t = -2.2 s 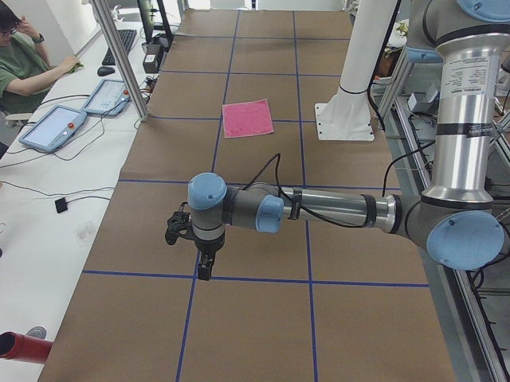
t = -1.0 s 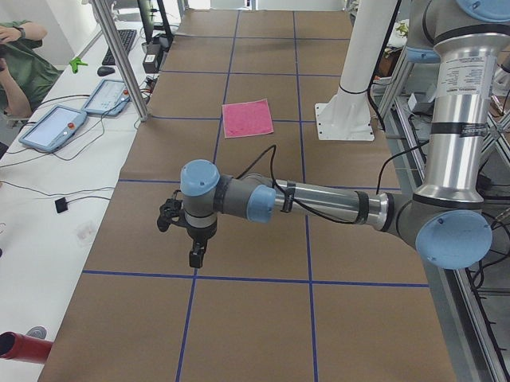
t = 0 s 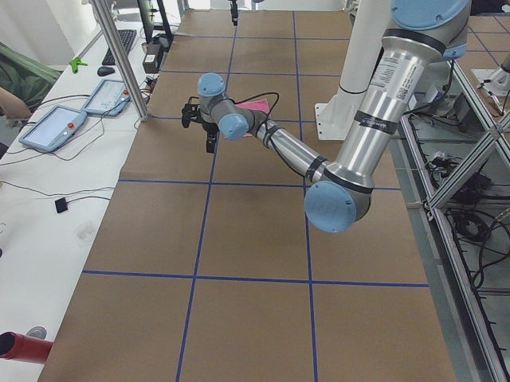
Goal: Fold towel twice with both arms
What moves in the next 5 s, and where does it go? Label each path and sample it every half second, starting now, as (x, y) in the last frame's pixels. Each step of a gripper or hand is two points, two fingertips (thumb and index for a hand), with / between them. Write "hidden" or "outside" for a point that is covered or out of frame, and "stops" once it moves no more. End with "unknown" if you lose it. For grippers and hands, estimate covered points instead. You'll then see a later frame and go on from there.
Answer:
robot's left gripper: (215, 150)/(217, 131) (245, 132)/(241, 114) (261, 128)/(256, 111) (269, 131)/(265, 116) (270, 134)/(266, 120) (270, 134)/(267, 123) (271, 135)/(268, 125) (271, 133)/(269, 126) (270, 130)/(269, 126) (270, 127)/(270, 127) (269, 126)/(269, 125)
robot's right gripper: (236, 28)/(234, 24) (235, 43)/(235, 40) (242, 64)/(243, 61) (246, 72)/(248, 69) (249, 75)/(250, 72) (250, 76)/(251, 73) (250, 76)/(251, 74) (250, 76)/(251, 74) (250, 76)/(251, 74) (252, 78)/(253, 75) (257, 87)/(257, 84)

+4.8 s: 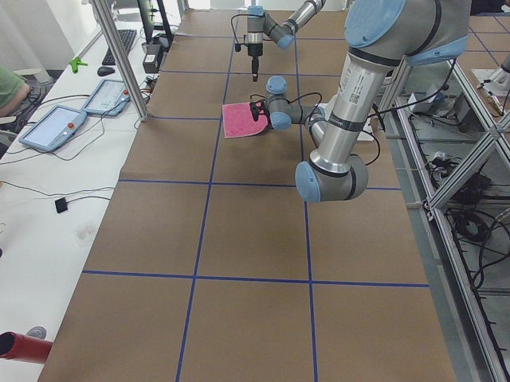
pink and grey towel: (247, 118) (247, 118) (247, 118) (247, 118) (247, 118) (247, 118) (246, 117) (243, 117) (240, 116) stops
robot's left gripper: (269, 126)/(269, 126) (269, 125)/(269, 125) (269, 125)/(269, 124) (269, 125)/(269, 124) (269, 125)/(269, 124) (269, 125)/(269, 124) (269, 123)/(269, 123) (265, 115)/(265, 115) (256, 114)/(256, 114) (249, 121)/(248, 120) (244, 125)/(244, 125)
robot's right gripper: (255, 82)/(256, 79) (258, 94)/(260, 90) (261, 100)/(262, 96) (263, 101)/(264, 98) (264, 103)/(265, 100) (264, 103)/(265, 101) (264, 102)/(264, 102) (264, 98)/(264, 98) (254, 92)/(254, 92) (245, 93)/(245, 93) (239, 92)/(239, 92)

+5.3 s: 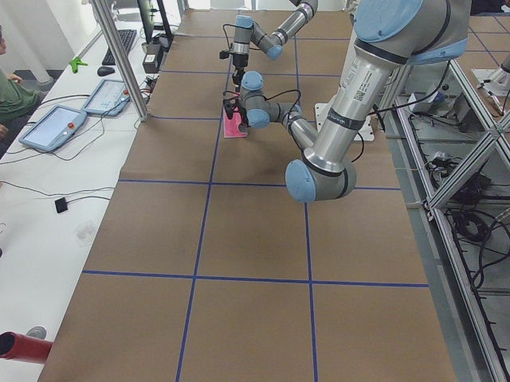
hand on the left: (6, 127)/(9, 131) (16, 122)/(18, 126) (25, 117)/(28, 121) (27, 105)/(31, 110) (28, 92)/(32, 97) (28, 79)/(33, 85) (23, 77)/(28, 82) (19, 75)/(23, 80) (17, 72)/(21, 77) stops
hand on the right: (18, 78)/(22, 81) (29, 75)/(34, 79) (40, 73)/(45, 77) (37, 78)/(41, 83) (30, 84)/(33, 91) (23, 90)/(26, 98) stops
robot's left gripper: (243, 124)/(243, 124) (239, 125)/(239, 125) (236, 128)/(236, 128) (235, 130)/(235, 130) (235, 129)/(235, 129) (235, 129)/(234, 128) (233, 133)/(230, 123) (234, 133)/(228, 118) (237, 132)/(230, 117) stops
robot's right gripper: (237, 93)/(237, 93) (234, 96)/(234, 96) (234, 97)/(234, 97) (233, 97)/(233, 97) (233, 98)/(233, 97) (232, 97)/(232, 97) (230, 97)/(233, 95) (225, 92)/(232, 89) (222, 83)/(228, 80) (221, 80)/(227, 76) (221, 76)/(226, 72)

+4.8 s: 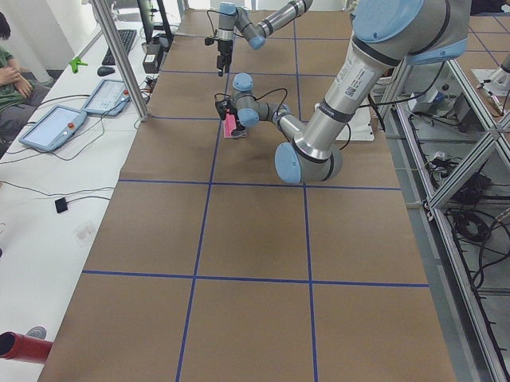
robot's left gripper: (238, 130)/(231, 115) (235, 127)/(229, 113) (231, 126)/(225, 111) (228, 122)/(222, 107) (225, 118)/(219, 103) (220, 117)/(214, 101) (207, 114)/(202, 98) (201, 119)/(196, 103) (199, 123)/(194, 106) stops
robot's right gripper: (221, 77)/(227, 74) (221, 74)/(227, 70) (221, 71)/(227, 67) (222, 70)/(227, 67) (222, 70)/(227, 67) (222, 70)/(227, 67) (227, 79)/(233, 76) (233, 95)/(239, 90) (234, 102)/(239, 97) (237, 106)/(241, 101) (238, 106)/(240, 103)

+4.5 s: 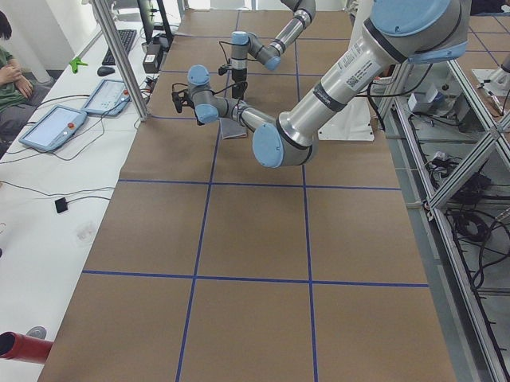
pink and grey towel: (233, 120) (233, 120) (234, 119) (237, 119) (249, 119) (260, 125) (264, 128) stops
robot's left gripper: (199, 124)/(194, 107) (199, 125)/(194, 109) (198, 125)/(193, 109) (197, 125)/(192, 109) (197, 125)/(192, 109) (197, 127)/(191, 111) (196, 130)/(191, 114) (195, 131)/(190, 115) (194, 134)/(189, 117) (209, 144)/(203, 125) (246, 140)/(238, 122)
robot's right gripper: (237, 106)/(241, 101) (238, 106)/(240, 103) (240, 104)/(240, 104) (250, 97)/(250, 97) (268, 102)/(268, 102) (279, 116)/(279, 116) (278, 121)/(279, 119) (268, 111)/(271, 108) (248, 91)/(253, 89) (231, 75)/(235, 73) (226, 73)/(230, 71)

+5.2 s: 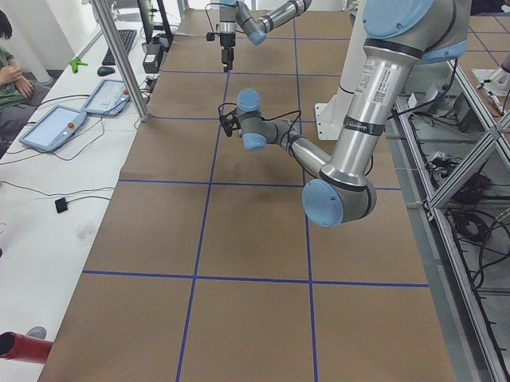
robot's left gripper: (259, 138)/(251, 121) (281, 139)/(273, 123) (289, 138)/(282, 122) (294, 138)/(287, 123) (293, 136)/(288, 124) (293, 134)/(288, 124) (290, 134)/(286, 125) (287, 135)/(283, 126) (288, 137)/(283, 126) stops

